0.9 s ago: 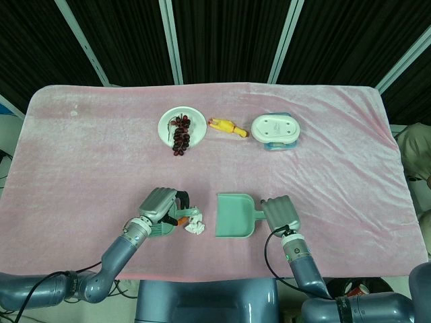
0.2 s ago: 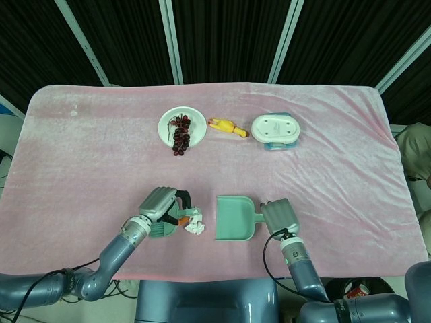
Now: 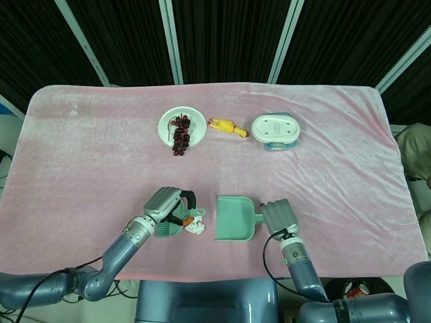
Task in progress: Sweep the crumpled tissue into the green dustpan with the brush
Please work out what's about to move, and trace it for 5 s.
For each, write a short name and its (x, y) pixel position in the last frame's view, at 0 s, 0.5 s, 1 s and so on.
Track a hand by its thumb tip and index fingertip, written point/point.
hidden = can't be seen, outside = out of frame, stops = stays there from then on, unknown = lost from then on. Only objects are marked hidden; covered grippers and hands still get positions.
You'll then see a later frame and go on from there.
green hand brush: (177, 217) (187, 217) (202, 219) (229, 213) (225, 208) (215, 211) (241, 215) (235, 206) (195, 196) (161, 198) (141, 210)
green dustpan: (244, 218) (246, 218) (246, 219) (247, 219) (247, 220) (247, 221) (246, 222) (245, 224) (242, 226) stops
crumpled white tissue: (196, 219) (197, 219) hidden hidden (230, 215) (230, 215) hidden (241, 217) (237, 217) stops
crumpled white tissue: (195, 228) (197, 228) hidden (232, 226) (229, 226) (227, 227) (239, 229) (237, 231) (227, 231) (223, 233) (223, 233)
left robot hand: (193, 218)/(194, 208) (201, 217)/(201, 207) (217, 218)/(216, 209) (243, 212)/(242, 202) (238, 208)/(237, 197) (228, 209)/(227, 199) (256, 215)/(255, 205) (249, 206)/(247, 196) (212, 200)/(211, 190) (178, 205)/(180, 196) (153, 215)/(158, 200)
right robot hand: (268, 222)/(262, 205) (269, 222)/(263, 205) (269, 223)/(263, 206) (270, 223)/(265, 206) (271, 224)/(265, 207) (271, 225)/(265, 208) (270, 226)/(264, 209) (269, 229)/(263, 212) (267, 232)/(261, 214) (265, 234)/(259, 216) (265, 234)/(259, 217)

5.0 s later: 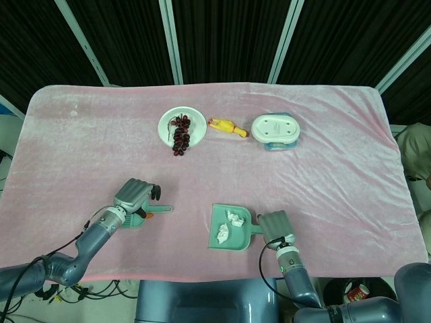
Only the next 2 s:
green dustpan: (240, 227) (244, 221) (249, 219) stops
crumpled white tissue: (235, 219) (239, 212) (242, 211) stops
crumpled white tissue: (223, 233) (227, 227) (232, 226) stops
left robot hand: (153, 215)/(158, 200) (150, 209)/(162, 176) (145, 208)/(155, 172) (118, 215)/(127, 177) (77, 234)/(78, 189)
right robot hand: (265, 234)/(259, 217) (268, 227)/(263, 210) (274, 225)/(269, 206) (297, 226)/(288, 195) (329, 241)/(323, 199)

